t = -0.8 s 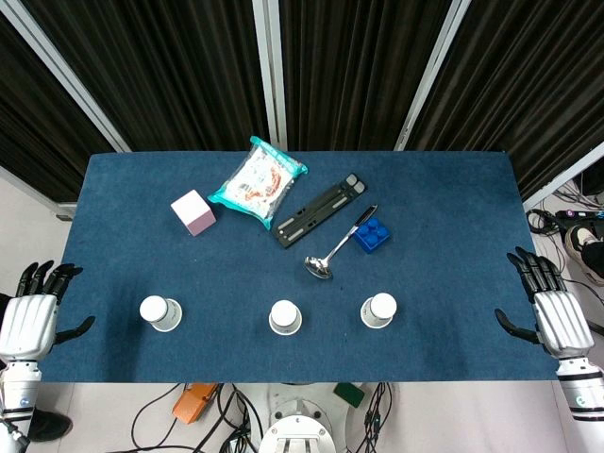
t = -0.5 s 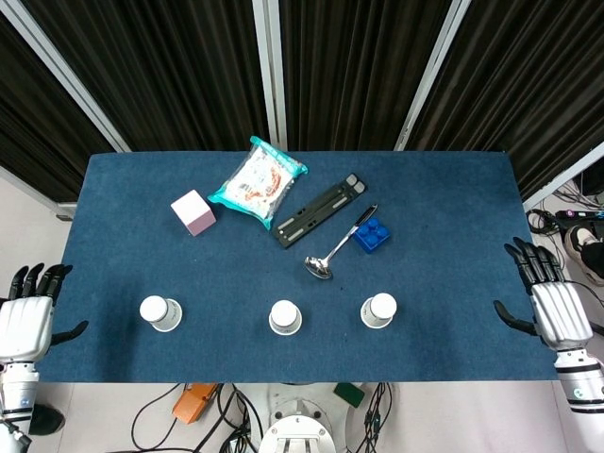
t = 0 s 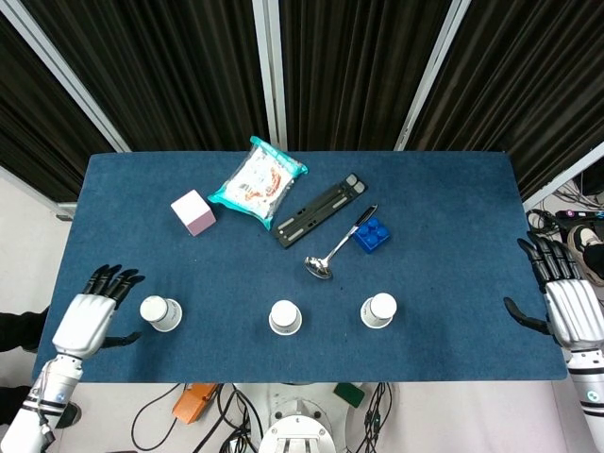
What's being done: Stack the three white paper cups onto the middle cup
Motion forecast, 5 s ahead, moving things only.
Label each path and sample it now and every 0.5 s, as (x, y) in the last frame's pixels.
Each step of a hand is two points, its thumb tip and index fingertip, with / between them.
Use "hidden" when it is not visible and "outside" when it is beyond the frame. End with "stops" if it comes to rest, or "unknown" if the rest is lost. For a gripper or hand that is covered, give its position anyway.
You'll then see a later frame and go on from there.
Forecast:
white paper cup: (161, 312) (161, 312) (161, 312) (160, 312) (209, 312) (250, 312) (256, 315) stops
left robot hand: (141, 334)/(144, 277) (156, 330)/(165, 283) (153, 329)/(161, 289) (148, 327)/(156, 292) (196, 323)/(209, 290) (236, 322)/(253, 290) (239, 328)/(260, 292) (229, 332)/(252, 288) (204, 315)/(217, 270) (176, 309)/(183, 263) (167, 308)/(171, 261)
right robot hand: (506, 299)/(518, 240) (503, 299)/(513, 241) (499, 299)/(510, 241) (498, 301)/(508, 243) (502, 303)/(512, 245) (505, 305)/(516, 246) (502, 306)/(512, 248) (481, 313)/(482, 255) (417, 325)/(397, 273) (393, 323)/(371, 286) (389, 320)/(373, 286)

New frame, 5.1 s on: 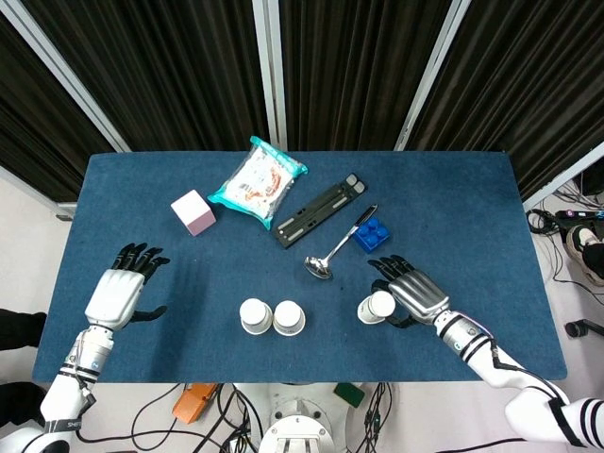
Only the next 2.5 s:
white paper cup: (376, 308) (325, 298) (285, 305) (270, 308) (264, 309) (264, 309)
left robot hand: (165, 308)/(169, 260) (146, 315)/(147, 269) (142, 317)/(142, 270) (139, 318)/(138, 271) (137, 319)/(136, 270) (124, 312)/(120, 264)
right robot hand: (388, 319)/(373, 286) (340, 310)/(319, 275) (300, 313)/(275, 280) (283, 315)/(256, 285) (278, 316)/(245, 283) (350, 290)/(325, 243)

